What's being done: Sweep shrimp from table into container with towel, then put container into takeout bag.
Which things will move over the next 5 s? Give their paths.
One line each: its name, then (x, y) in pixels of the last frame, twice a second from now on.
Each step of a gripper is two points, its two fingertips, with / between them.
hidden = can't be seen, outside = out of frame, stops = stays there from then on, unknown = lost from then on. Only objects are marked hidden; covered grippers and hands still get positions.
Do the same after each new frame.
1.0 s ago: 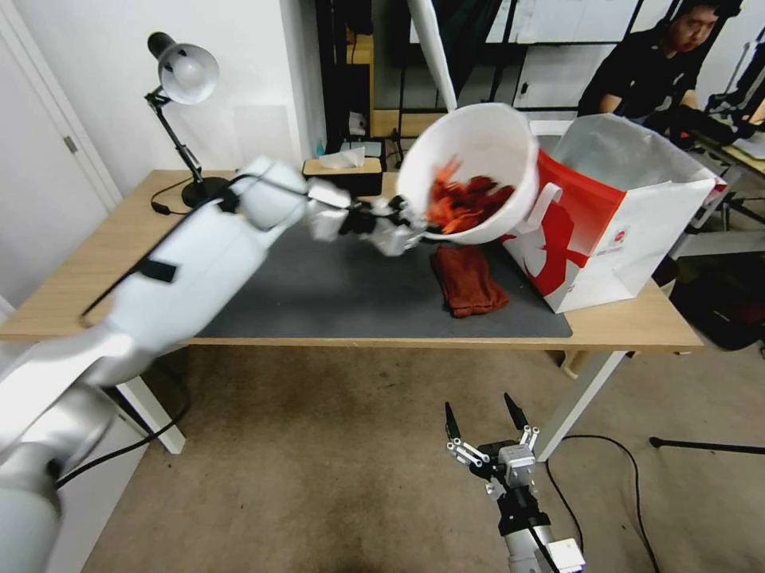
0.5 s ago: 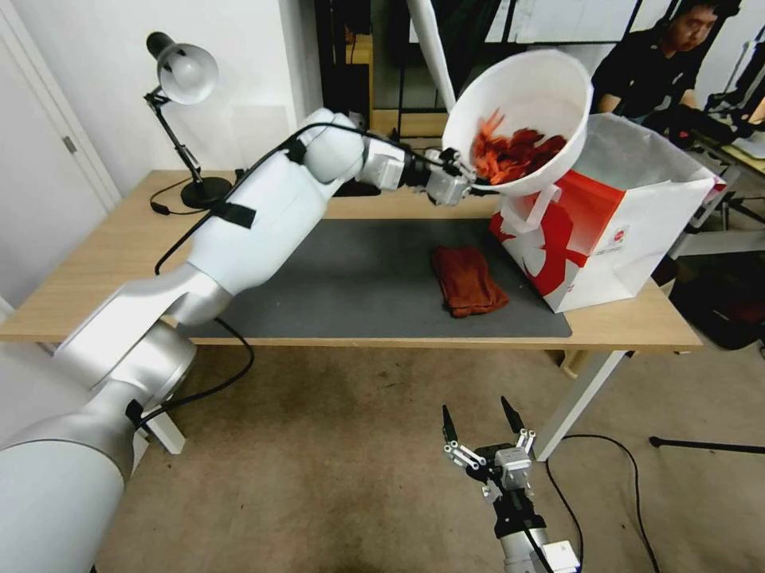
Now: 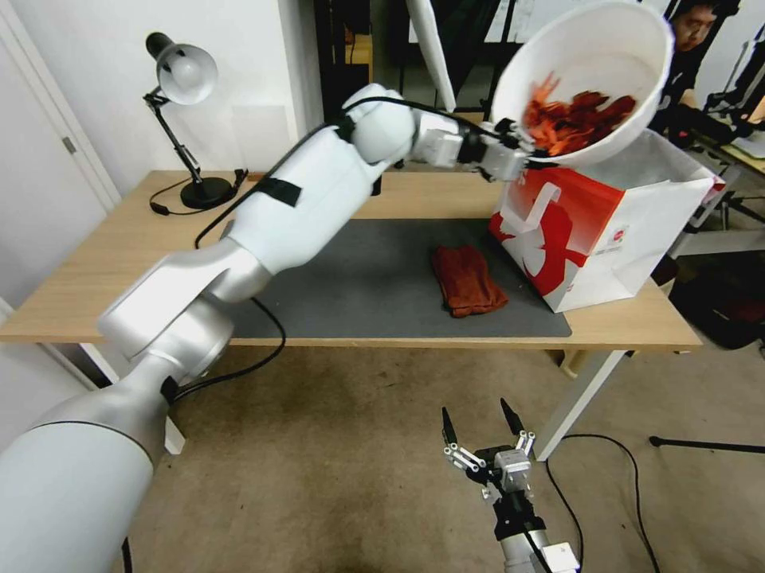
white container with shrimp: (581, 85) (605, 95) (629, 104) (638, 128) hidden hidden hidden hidden hidden hidden hidden
robot's left gripper: (554, 162)/(554, 162) (616, 158)/(616, 159) (610, 180)/(610, 180) (615, 181)/(609, 192) (622, 144)/(599, 192) (559, 87)/(568, 151) (428, 131)/(475, 152) (347, 212)/(396, 224) (307, 259)/(359, 270) (273, 311)/(328, 317) (247, 362)/(305, 361)
robot's right gripper: (501, 401)/(445, 410) (501, 404)/(446, 413) (499, 404)/(443, 413) (496, 405)/(441, 415) (494, 406)/(439, 415) (492, 406)/(437, 417) (495, 404)/(439, 415) (501, 401)/(443, 413) (518, 387)/(457, 395) (525, 373)/(463, 379) (539, 356)/(480, 356)

